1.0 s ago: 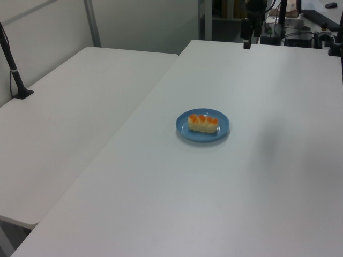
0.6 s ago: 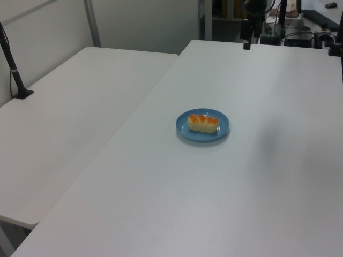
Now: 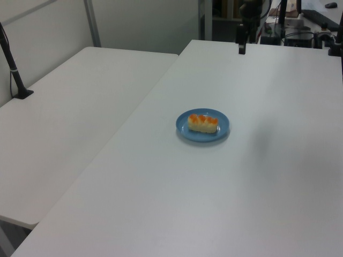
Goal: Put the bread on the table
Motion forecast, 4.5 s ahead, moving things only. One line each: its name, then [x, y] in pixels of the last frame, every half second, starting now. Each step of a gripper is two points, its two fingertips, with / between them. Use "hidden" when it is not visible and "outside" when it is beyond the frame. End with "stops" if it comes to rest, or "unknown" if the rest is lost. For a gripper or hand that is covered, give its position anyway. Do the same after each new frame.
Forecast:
bread roll with orange top: [203, 124] [203, 124] [203, 124] [202, 124] [201, 123] [201, 119] [210, 100] [222, 88] [226, 87] [227, 88]
gripper: [251, 43]/[242, 54] [227, 74]/[220, 86] [212, 107]/[206, 121] [207, 116]/[201, 129] [203, 122]/[200, 128] [201, 116]/[198, 122] [210, 102]/[207, 107] [227, 84]/[225, 89] [228, 82]/[224, 90] [221, 71]/[214, 83]

